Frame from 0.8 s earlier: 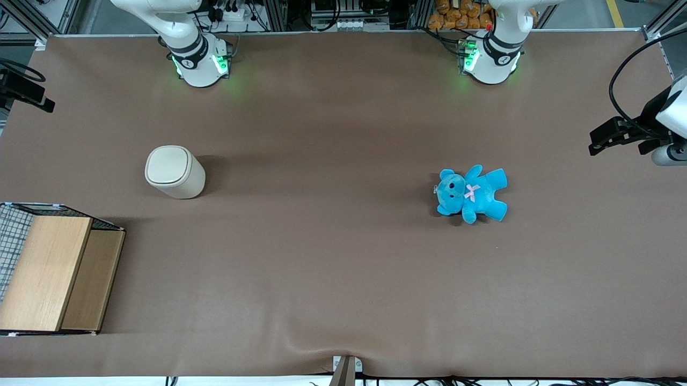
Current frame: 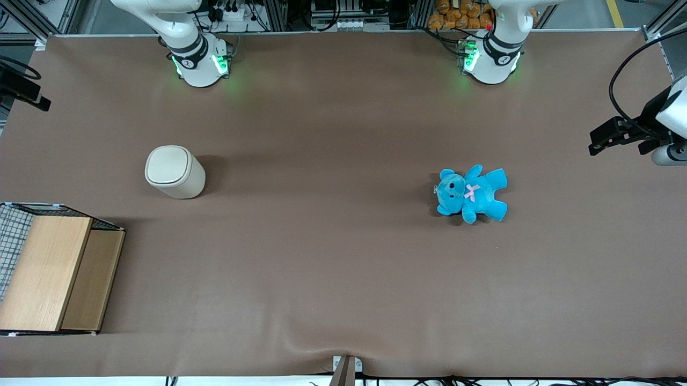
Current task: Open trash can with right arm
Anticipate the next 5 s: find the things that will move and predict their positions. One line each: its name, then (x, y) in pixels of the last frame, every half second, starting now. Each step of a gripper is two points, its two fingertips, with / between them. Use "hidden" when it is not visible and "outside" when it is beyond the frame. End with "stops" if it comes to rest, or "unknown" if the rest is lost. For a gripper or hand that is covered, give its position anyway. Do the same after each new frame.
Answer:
gripper: (4, 103)/(48, 107) (22, 107)/(64, 110) (59, 122)/(97, 124) (85, 136)/(119, 139) (105, 138)/(136, 140) (117, 142)/(147, 144) (123, 149)/(153, 150) (127, 151)/(156, 153) (128, 153)/(157, 155) (129, 155)/(158, 156) (140, 155)/(154, 156)

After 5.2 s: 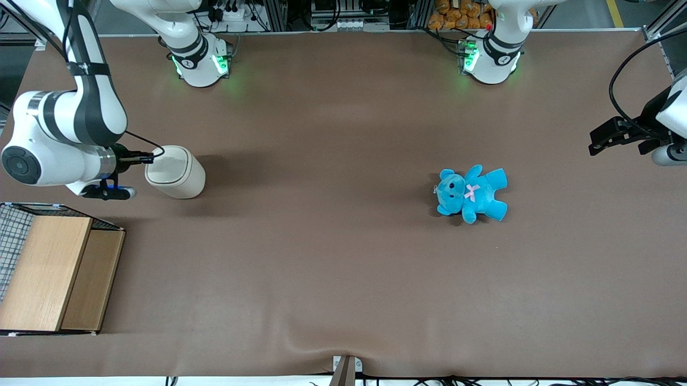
gripper: (147, 155)/(153, 156) (151, 159)/(151, 159) (153, 161)/(154, 161) (155, 160)/(155, 160) (154, 160)/(155, 160) (144, 160)/(144, 160) (108, 168)/(108, 168) (76, 170)/(81, 170) (30, 149)/(68, 147) outside/(34, 112) (0, 107)/(44, 110)

